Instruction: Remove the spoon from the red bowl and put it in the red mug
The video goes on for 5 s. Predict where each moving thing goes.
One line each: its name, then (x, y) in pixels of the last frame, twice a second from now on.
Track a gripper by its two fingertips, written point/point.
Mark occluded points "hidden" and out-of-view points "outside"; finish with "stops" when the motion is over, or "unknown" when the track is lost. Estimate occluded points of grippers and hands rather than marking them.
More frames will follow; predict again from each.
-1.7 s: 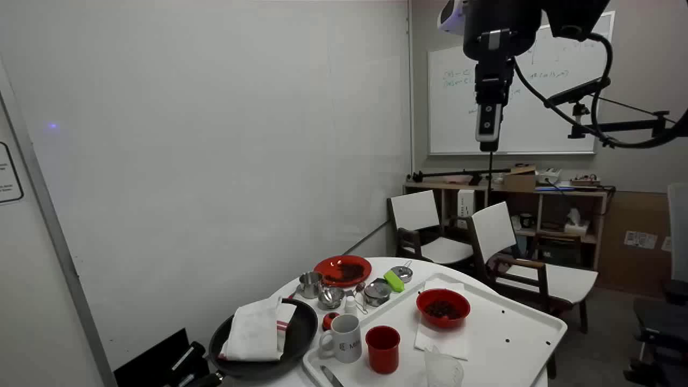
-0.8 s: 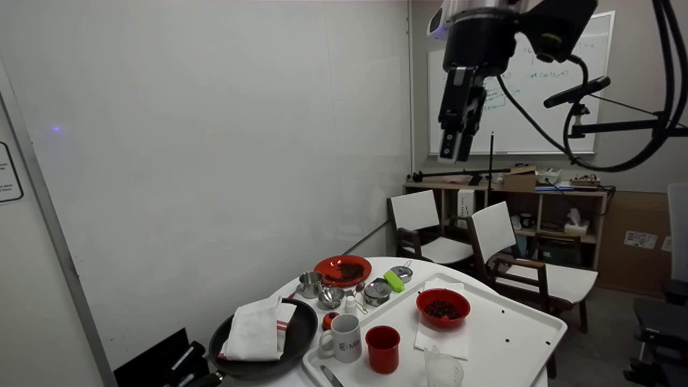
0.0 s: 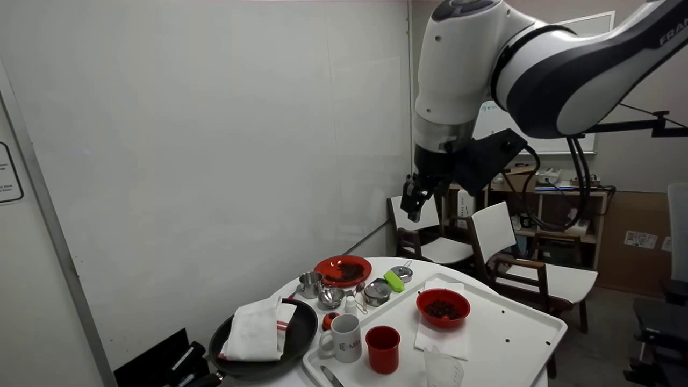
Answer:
gripper: (439, 195)/(412, 218) (457, 219)/(429, 245) (462, 220)/(431, 244) (463, 253)/(430, 268) (473, 268)/(442, 278) (476, 287)/(446, 298) (453, 298)/(423, 310) (455, 296)/(426, 309) (457, 307)/(428, 317) (460, 303)/(432, 310) (460, 312)/(436, 317)

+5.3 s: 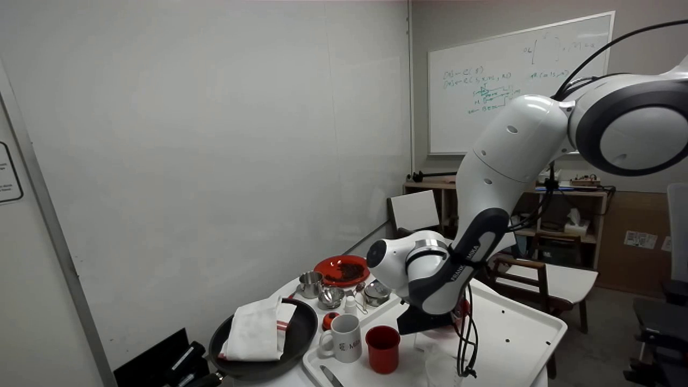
red-handled metal spoon: hidden hidden hidden hidden (464, 299) (458, 295) (450, 291) (441, 287) (408, 280) (395, 287) (396, 298)
gripper: (458, 315)/(441, 319) (452, 317)/(446, 318) (448, 313)/(442, 314) (439, 312)/(433, 313) (465, 309)/(460, 312) (480, 301)/(475, 304) (472, 298)/(467, 302) (447, 297)/(441, 299) (421, 282)/(415, 285) (397, 294)/(391, 298) (399, 305)/(394, 309)

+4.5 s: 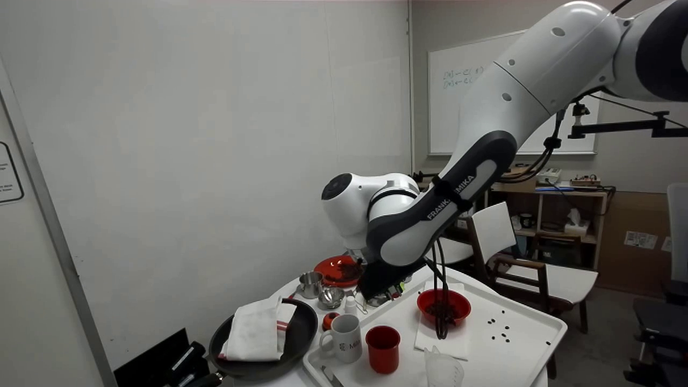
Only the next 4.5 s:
red-handled metal spoon: (394, 286) (396, 298) (397, 309) (400, 321) (406, 326) (405, 332) (403, 343) (402, 347) stops
gripper: (398, 293)/(391, 296) (399, 305)/(393, 309) (403, 308)/(398, 312) (405, 310)/(400, 314) (412, 316)/(407, 320) (410, 321)/(405, 326) (411, 334)/(406, 339) (414, 336)/(405, 348) (411, 318)/(390, 341) (405, 306)/(383, 328)

